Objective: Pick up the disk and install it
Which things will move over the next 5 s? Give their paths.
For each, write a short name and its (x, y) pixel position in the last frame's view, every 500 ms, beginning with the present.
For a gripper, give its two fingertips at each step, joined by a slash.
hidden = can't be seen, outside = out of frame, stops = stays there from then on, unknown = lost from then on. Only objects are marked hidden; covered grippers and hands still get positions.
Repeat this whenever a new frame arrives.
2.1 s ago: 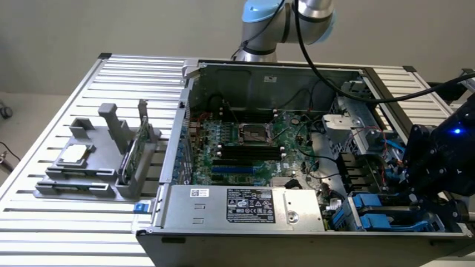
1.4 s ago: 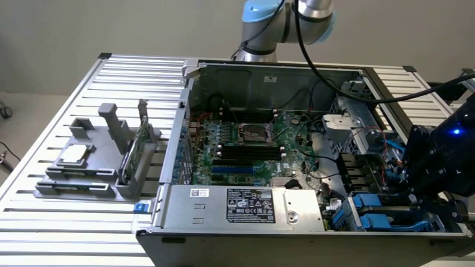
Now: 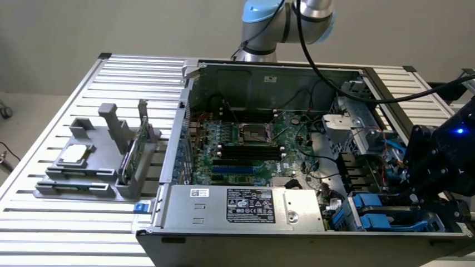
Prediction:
gripper: (408, 198)/(406, 193) (409, 198)/(407, 193) (410, 198)/(408, 193) (409, 198)/(407, 193) (408, 198)/(406, 194) (408, 199)/(406, 194) (408, 199)/(406, 194) (410, 201)/(406, 190) (417, 197)/(411, 182) (419, 191)/(412, 176) (413, 189)/(406, 174)

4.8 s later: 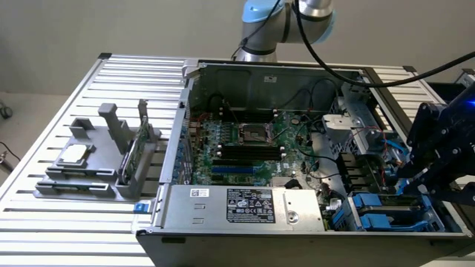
gripper: (415, 190)/(408, 175) (408, 188)/(401, 173) (400, 188)/(393, 173) (390, 187)/(384, 172) (389, 186)/(383, 172) (389, 186)/(383, 172) (389, 186)/(383, 171) (393, 185)/(386, 171) (398, 184)/(392, 170) (402, 183)/(395, 168) (403, 183)/(396, 169)

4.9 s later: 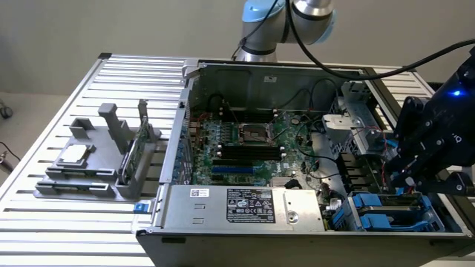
gripper: (403, 183)/(396, 169) (403, 184)/(396, 170) (404, 184)/(397, 170) (404, 185)/(397, 171) (402, 182)/(398, 174) (400, 181)/(398, 176) (399, 182)/(396, 178) (398, 186)/(396, 182) (400, 192)/(398, 187) stops

